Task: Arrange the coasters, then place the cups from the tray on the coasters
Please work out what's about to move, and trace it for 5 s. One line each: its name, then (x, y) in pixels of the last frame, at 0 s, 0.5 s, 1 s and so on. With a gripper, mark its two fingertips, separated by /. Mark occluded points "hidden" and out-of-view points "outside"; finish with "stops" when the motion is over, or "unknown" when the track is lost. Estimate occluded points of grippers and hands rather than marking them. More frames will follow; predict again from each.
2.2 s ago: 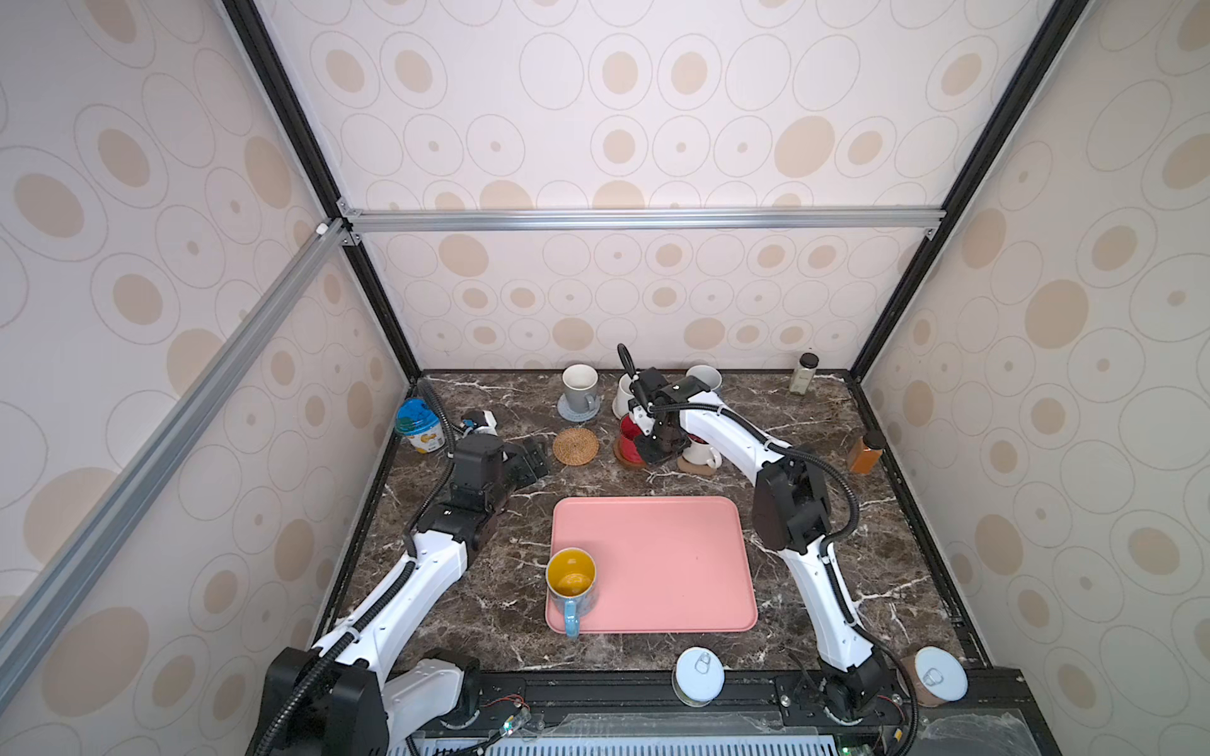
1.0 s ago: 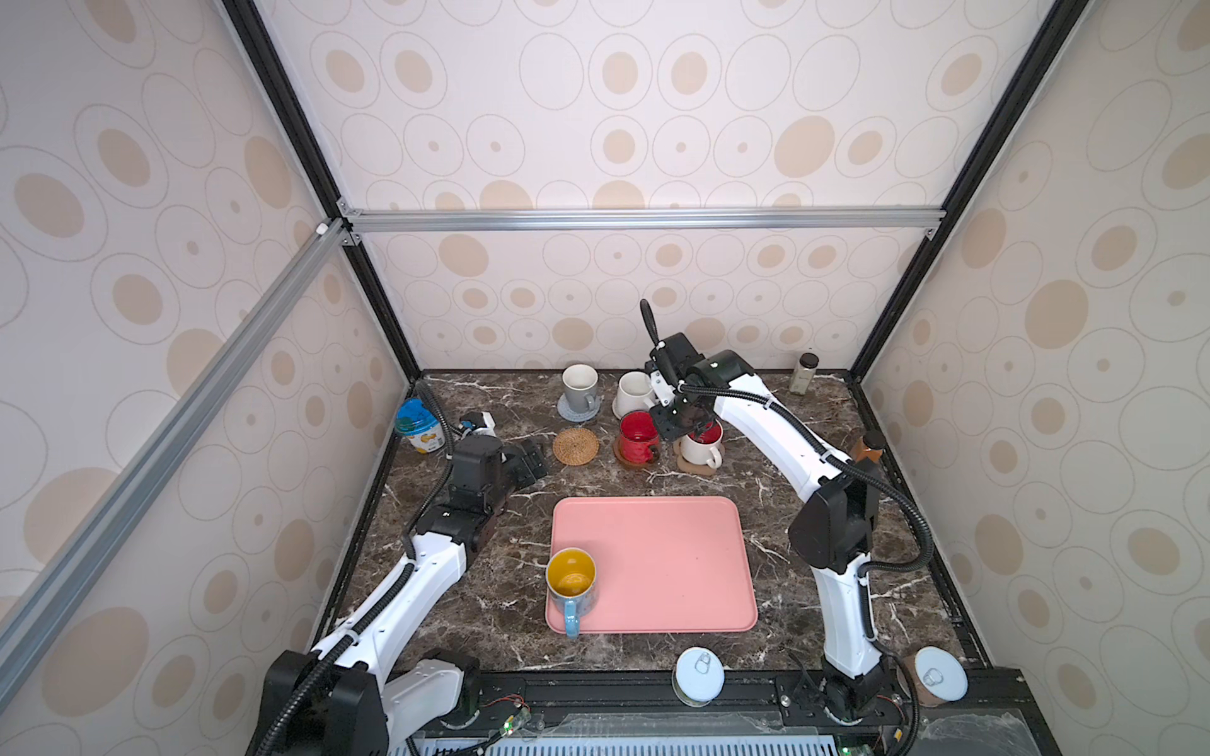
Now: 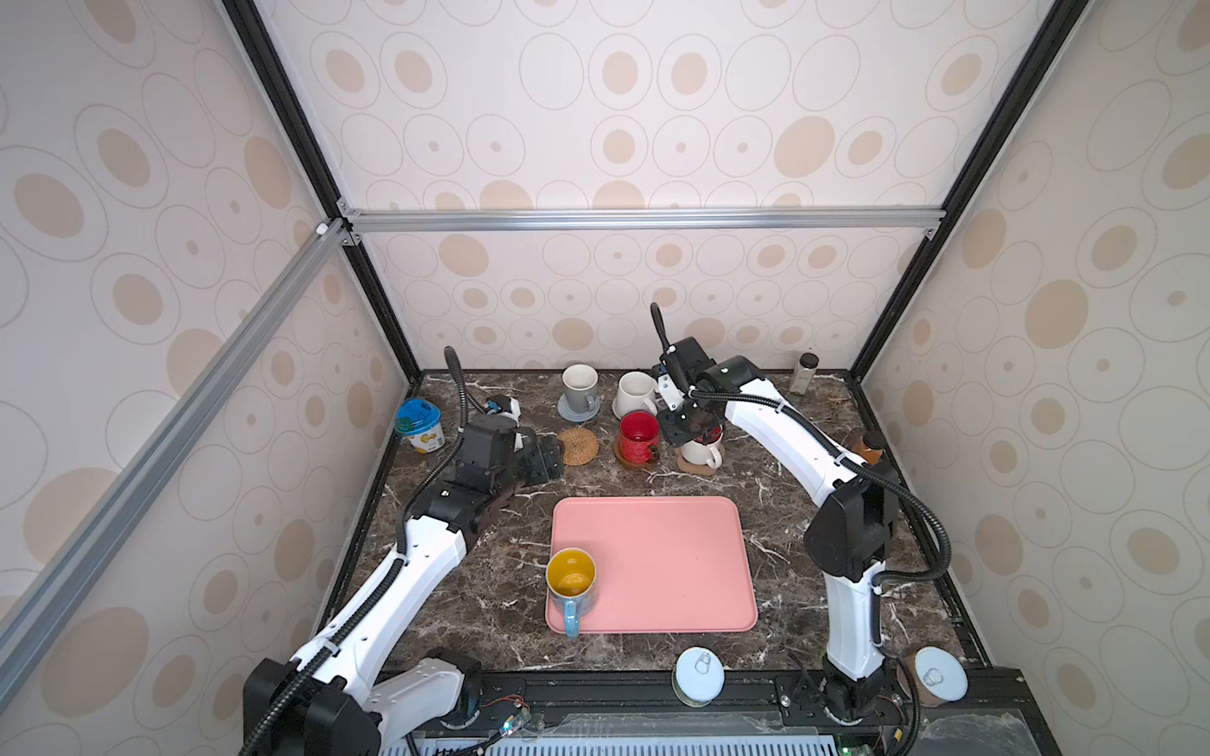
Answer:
blue mug with yellow interior: (571, 584) (571, 584) (571, 584) (571, 584) (571, 584) (571, 584) (571, 584) hidden hidden hidden (583, 525)
robot's left gripper: (524, 454)/(565, 446) (551, 482)/(594, 485) (568, 533)/(609, 546) (565, 587)/(605, 605) (554, 616)/(591, 623) (559, 617)/(591, 618) (564, 606)/(592, 604) (570, 596)/(585, 595) (575, 590)/(586, 589) (581, 578)/(591, 577) (579, 561)/(590, 559)
robot's right gripper: (666, 435)/(680, 429) (677, 426)/(691, 422) (677, 424)/(692, 421) (679, 423)/(694, 420) (684, 422)/(699, 419) (688, 426)/(703, 423) (690, 426)/(705, 424) (690, 426)/(705, 424) (691, 426)/(705, 424) (697, 434)/(712, 432) (700, 433)/(715, 431)

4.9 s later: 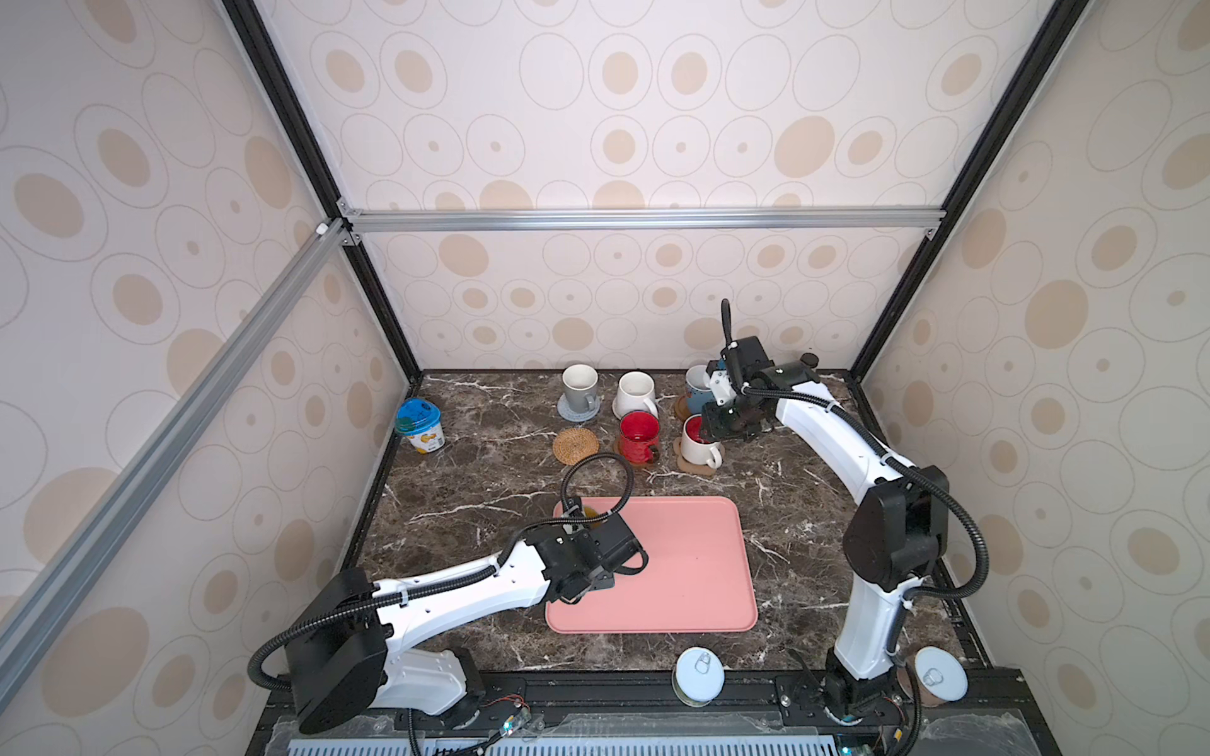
blue mug with yellow interior: (586, 533) (573, 495) (576, 472) (579, 448) (578, 439) (577, 431) stops
robot's left gripper: (580, 567)/(591, 565) (567, 529)/(577, 526) (565, 500)/(575, 497) (569, 478)/(579, 475) (567, 463)/(576, 461) (571, 454)/(580, 452) stops
robot's right gripper: (700, 432)/(715, 431) (702, 433)/(717, 431) (707, 436)/(722, 434) (712, 440)/(727, 438) (715, 445)/(731, 443) stops

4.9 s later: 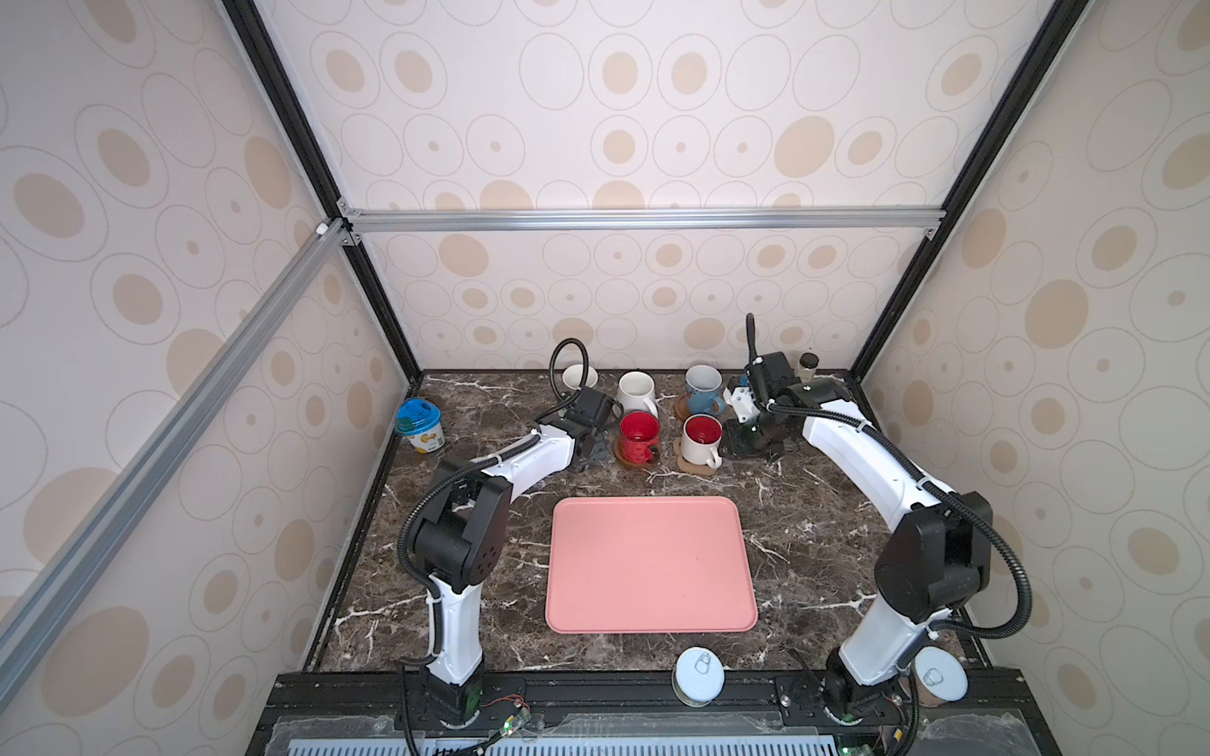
robot's left gripper: (577, 451)/(585, 448) (577, 451)/(586, 448) (577, 449)/(588, 445) (577, 446)/(590, 441) (581, 445)/(594, 440) (585, 446)/(598, 441) (579, 449)/(595, 442) (559, 453)/(601, 437) (527, 447)/(573, 434) (460, 456)/(511, 442) (436, 500)/(487, 485)
robot's right gripper: (719, 450)/(734, 449) (719, 450)/(734, 449) (719, 450)/(734, 449) (719, 450)/(734, 449) (719, 450)/(734, 449) (720, 450)/(735, 449) (726, 448)/(742, 447) (727, 455)/(756, 455) (744, 457)/(792, 464) (781, 469)/(834, 476) (790, 492)/(842, 497)

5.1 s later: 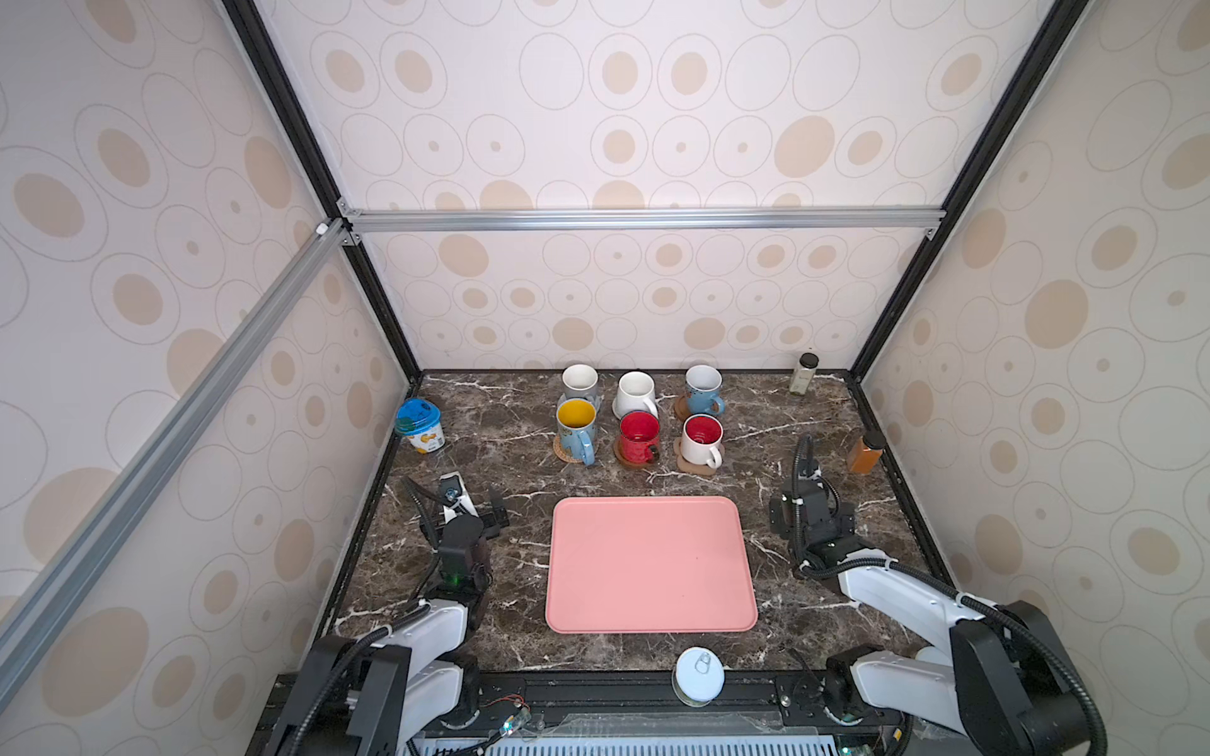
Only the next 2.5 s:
robot's left gripper: (437, 501)/(488, 487) (438, 481)/(489, 470) (442, 481)/(492, 472) (449, 474)/(499, 468) stops
robot's right gripper: (789, 501)/(840, 506) (788, 478)/(837, 484) (786, 466)/(835, 473) (788, 464)/(836, 472) (781, 467)/(829, 472) (777, 469)/(824, 472)

